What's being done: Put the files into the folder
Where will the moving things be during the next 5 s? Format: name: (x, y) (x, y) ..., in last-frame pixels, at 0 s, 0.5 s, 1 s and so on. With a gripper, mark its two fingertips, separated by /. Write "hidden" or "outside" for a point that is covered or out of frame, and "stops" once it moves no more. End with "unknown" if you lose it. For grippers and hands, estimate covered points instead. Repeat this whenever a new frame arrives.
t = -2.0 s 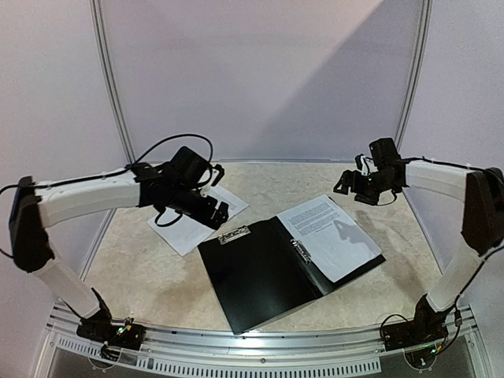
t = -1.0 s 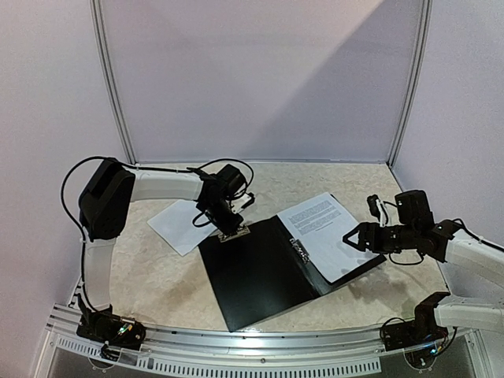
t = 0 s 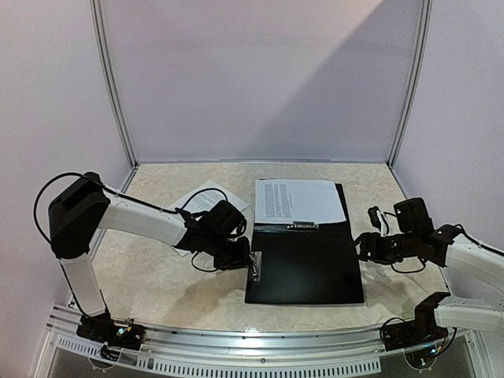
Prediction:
robot's left gripper: (251, 264)/(252, 264) (212, 219)/(245, 225) (222, 227)/(235, 229) (246, 246)/(252, 246) (251, 248)/(256, 248) (252, 251)/(255, 251) stops
robot's right gripper: (346, 251)/(361, 254) (330, 264)/(343, 264) (270, 273)/(280, 272) (250, 276)/(258, 275) (251, 278)/(256, 278) (250, 281)/(255, 281) (253, 281)/(256, 281) (254, 282)/(255, 282) (252, 281)/(255, 282) (255, 281)/(258, 282) (256, 280)/(259, 281)

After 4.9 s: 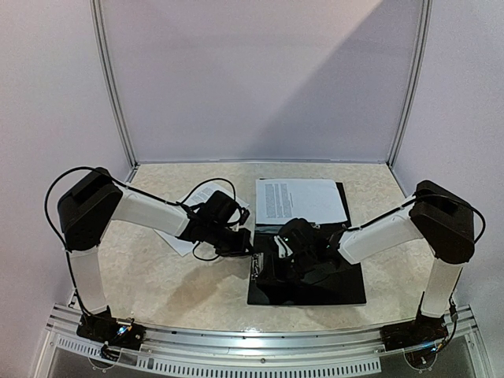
robot's left gripper: (253, 252)/(253, 252) (254, 252)/(254, 252) (254, 252)/(254, 252) (254, 252)/(254, 252) (254, 252)/(254, 252) (254, 252)/(254, 252) (256, 252)/(256, 252) (255, 251)/(255, 251) (253, 252)/(254, 252) (241, 253)/(246, 253) (257, 262)/(262, 262)
robot's right gripper: (257, 280)/(260, 281) (253, 277)/(256, 277) (250, 275)/(253, 276) (255, 277)/(259, 278) (254, 279)/(255, 279) (254, 279)/(255, 279) (262, 281)/(262, 281) (264, 277)/(264, 277) (269, 249)/(281, 252) (274, 263)/(284, 264) (281, 273)/(291, 273)

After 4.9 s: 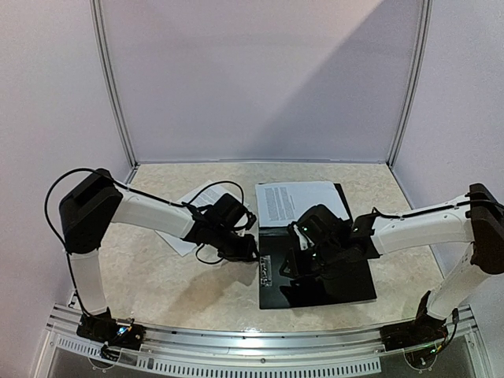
black clip folder: (309, 246) (311, 245) (311, 244) (319, 255) (321, 261) (312, 258) (309, 257) (308, 257) (306, 257) (306, 255) (308, 253)
robot's left gripper: (254, 259)/(259, 259) (262, 269)/(268, 269) (265, 263)/(270, 263) (268, 263)/(268, 263) (266, 264)/(266, 264) (255, 270)/(255, 270) (256, 271)/(256, 271) (255, 271)/(255, 271) (254, 272)/(254, 272) (254, 272)/(254, 272) (262, 271)/(262, 271)
robot's right gripper: (281, 272)/(290, 272) (285, 281)/(293, 281) (278, 287)/(285, 286) (275, 287)/(279, 287) (269, 285)/(273, 285) (261, 288)/(264, 288) (251, 289)/(255, 289) (257, 294)/(260, 294) (256, 296)/(258, 296) (256, 296)/(257, 296) (268, 296)/(269, 296)

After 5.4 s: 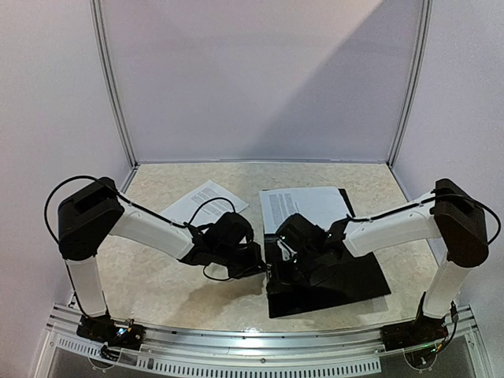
robot's left gripper: (266, 269)/(266, 269) (262, 264)/(265, 263) (263, 239)/(269, 242) (254, 273)/(260, 280) (253, 244)/(260, 250) (251, 215)/(264, 224) (182, 185)/(199, 186) (174, 192)/(190, 191) (169, 196)/(184, 193) (170, 206)/(184, 203) (167, 219)/(180, 215)
robot's right gripper: (269, 287)/(269, 287) (261, 259)/(269, 262) (306, 251)/(315, 251) (316, 273)/(326, 271) (319, 285)/(328, 283) (322, 285)/(332, 284) (298, 265)/(311, 264) (231, 234)/(246, 238) (212, 229)/(225, 237) (205, 218)/(214, 229) (209, 223)/(210, 224)

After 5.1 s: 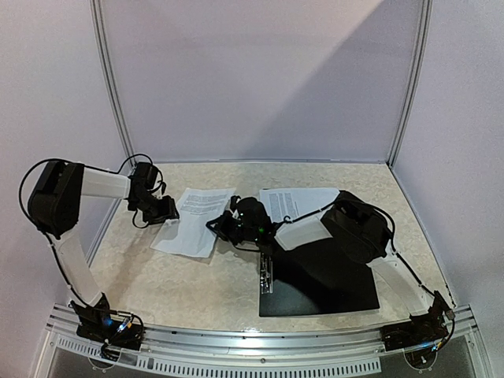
white printed sheet: (194, 223) (199, 227) (246, 253) (292, 267) (322, 278) (344, 263) (359, 247) (328, 281) (326, 272) (316, 259) (317, 261)
robot's left gripper: (166, 220)/(179, 217) (132, 154)/(151, 150) (201, 154)/(219, 179) (253, 204)/(261, 236) (276, 238)/(276, 238) (303, 252)/(303, 252) (312, 220)/(312, 220) (284, 257)/(284, 257) (279, 249)/(279, 249) (269, 235)/(269, 235) (271, 239)/(271, 239)
robot's right gripper: (209, 223)/(209, 224) (207, 224)/(207, 224) (265, 253)/(265, 253) (314, 267)/(314, 267) (337, 264)/(337, 264) (346, 239)/(364, 214) (352, 212)/(373, 189) (344, 219)/(364, 194) (337, 229)/(356, 204) (336, 229)/(356, 205) (360, 232)/(386, 224)

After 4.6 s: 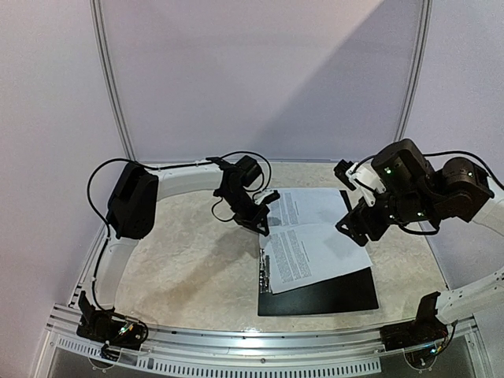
white printed sheet: (313, 256) (317, 262) (323, 265) (323, 265) (318, 266) (317, 270) stops
robot's left gripper: (268, 235)/(268, 235) (273, 240)/(273, 240) (278, 244)/(278, 244) (278, 244)/(278, 244) (276, 243)/(278, 244) (266, 234)/(277, 240) (250, 210)/(272, 216) (251, 208)/(272, 213) (251, 208)/(273, 214) (252, 209)/(273, 214) (243, 207)/(266, 213)
robot's right gripper: (338, 226)/(360, 203) (366, 233)/(391, 230) (359, 244)/(380, 247) (358, 261)/(375, 265) (365, 259)/(368, 260) (367, 265)/(367, 265) (367, 270)/(367, 270) (369, 274)/(369, 274) (368, 272)/(368, 272) (366, 272)/(369, 274) (365, 267)/(381, 278)

